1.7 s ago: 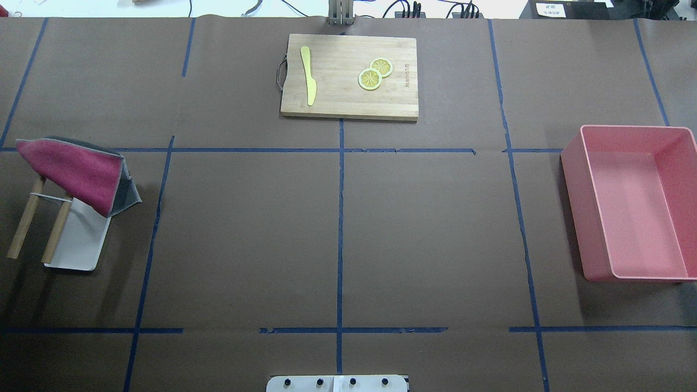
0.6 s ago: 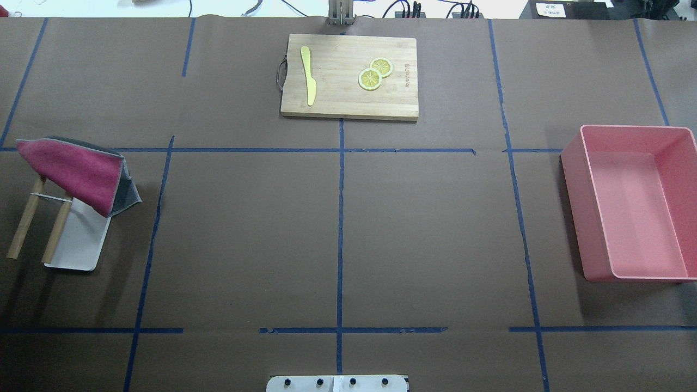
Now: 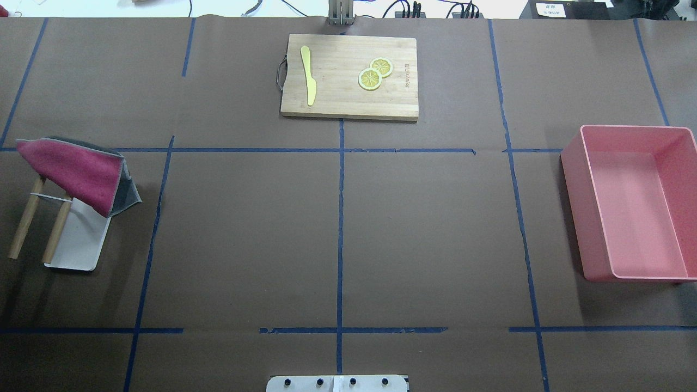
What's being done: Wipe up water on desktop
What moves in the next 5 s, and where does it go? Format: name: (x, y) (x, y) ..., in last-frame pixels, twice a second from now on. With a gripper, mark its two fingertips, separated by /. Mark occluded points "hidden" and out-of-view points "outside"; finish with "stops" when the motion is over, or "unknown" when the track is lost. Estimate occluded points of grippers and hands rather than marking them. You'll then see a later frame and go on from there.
robot's left gripper: outside outside outside outside outside outside/(8, 121) outside/(14, 107) (17, 143)/(36, 113) (20, 163)/(40, 133) (27, 161)/(41, 140) (41, 157)/(42, 155)

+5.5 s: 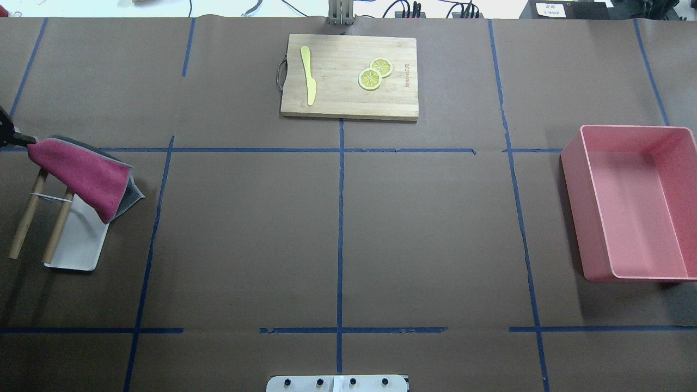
pink cloth: (90, 175) (61, 133) (66, 75) (145, 48) (216, 50) (264, 52) (295, 63) (320, 78) (344, 96) (357, 137) (357, 138)
robot's left gripper: (33, 143)/(34, 143) outside (11, 19)/(11, 18) outside outside outside outside outside (325, 42)/(324, 41) (342, 80)/(342, 79) (345, 84)/(344, 83)
robot's right gripper: outside outside outside (696, 97)/outside (562, 71)/(597, 68) (427, 102)/(466, 96) (345, 151)/(393, 131) (327, 158)/(378, 137) stops

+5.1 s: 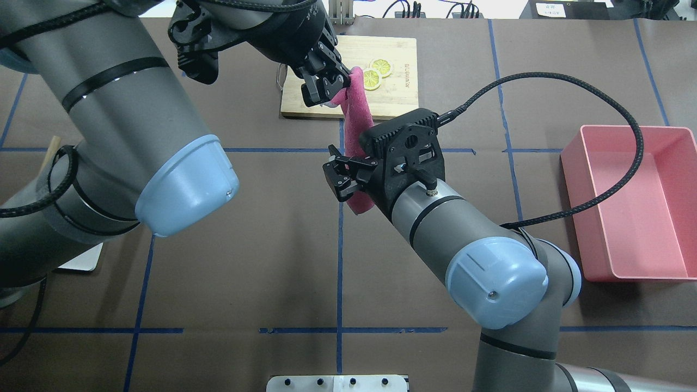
pink cloth: (357, 138) (357, 142) (356, 142) (354, 158) (354, 169) (364, 173) (409, 169) (455, 180) (466, 212) (444, 243) (416, 264)
robot's left gripper: (345, 84)/(345, 83) (344, 84)/(344, 83) (340, 86)/(340, 86) (334, 98)/(332, 79) (325, 120)/(321, 55) (287, 115)/(290, 54) (202, 106)/(222, 49) (115, 110)/(158, 63) (62, 125)/(121, 100) (13, 129)/(78, 122) outside/(10, 110)
robot's right gripper: (330, 152)/(376, 133) (342, 146)/(360, 139) (349, 142)/(350, 142) (348, 142)/(350, 142) (349, 142)/(350, 141) (356, 146)/(358, 145) (395, 140)/(397, 139) (450, 139)/(451, 138) (466, 174)/(468, 173) (442, 222)/(443, 222) (423, 261)/(425, 261)

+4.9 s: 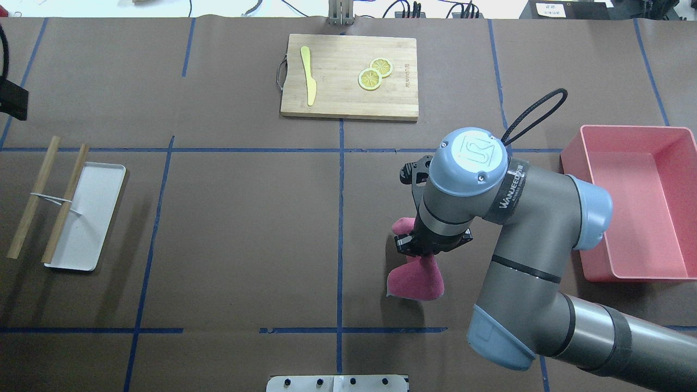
pink cloth: (415, 265) (420, 262) (446, 228) (474, 191) (457, 207) (441, 234) (426, 263) (421, 277) (446, 245) (473, 211) (513, 175)
robot's left gripper: outside/(25, 113) outside outside outside outside outside outside outside outside outside outside
robot's right gripper: (425, 256)/(426, 256) (431, 258)/(432, 258) (465, 209)/(466, 209) (493, 182)/(495, 182) (475, 202)/(476, 202) (445, 256)/(446, 257) (426, 310)/(427, 310) (439, 286)/(440, 286) (464, 247)/(465, 247) (491, 206)/(492, 206) (528, 174)/(529, 175)

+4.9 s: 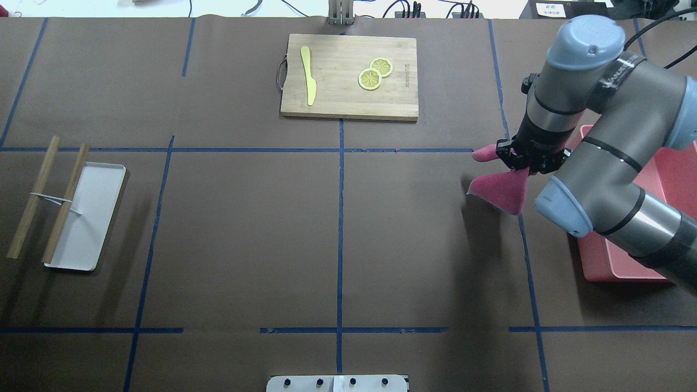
pink cloth: (502, 180) (574, 150) (656, 164) (667, 168) (631, 198) (622, 205) stops
robot's right gripper: (520, 179)/(521, 180) (592, 145)/(593, 145) (680, 157)/(681, 157) (696, 167)/outside (695, 165)/outside outside outside outside outside outside outside

